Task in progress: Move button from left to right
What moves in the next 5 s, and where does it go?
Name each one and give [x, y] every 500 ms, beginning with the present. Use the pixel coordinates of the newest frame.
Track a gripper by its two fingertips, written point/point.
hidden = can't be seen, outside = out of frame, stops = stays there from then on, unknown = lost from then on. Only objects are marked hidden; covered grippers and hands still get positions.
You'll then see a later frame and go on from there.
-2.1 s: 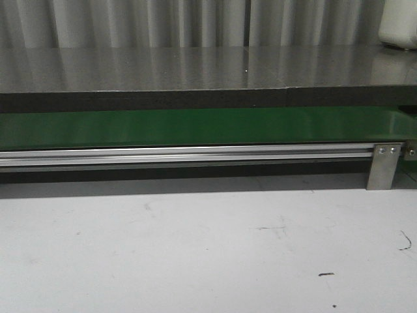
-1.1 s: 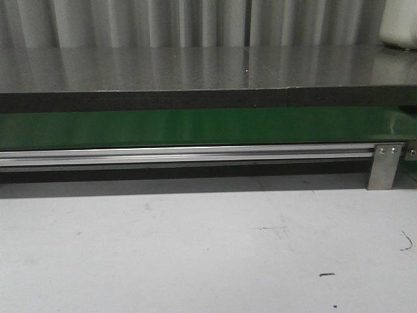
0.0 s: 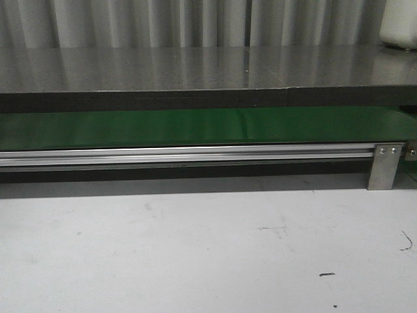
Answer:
black push button with orange cap: hidden hidden [3, 119] [29, 119] [55, 119] [83, 119] [112, 118] [141, 118] [170, 117] [199, 116] [229, 116]

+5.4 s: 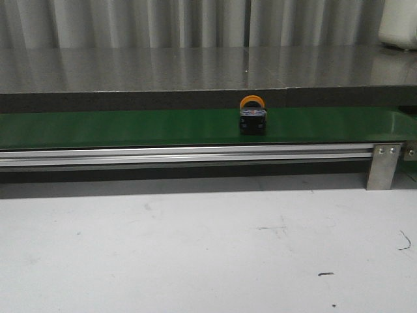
black push button with orange cap: [253, 115] [281, 114] [309, 113] [338, 112] [345, 112] [384, 78] hidden hidden hidden hidden hidden
black gripper: outside outside [374, 53]/[416, 56] [324, 89]/[376, 91] [329, 121]/[355, 119] [370, 88]/[394, 88] outside outside outside outside outside

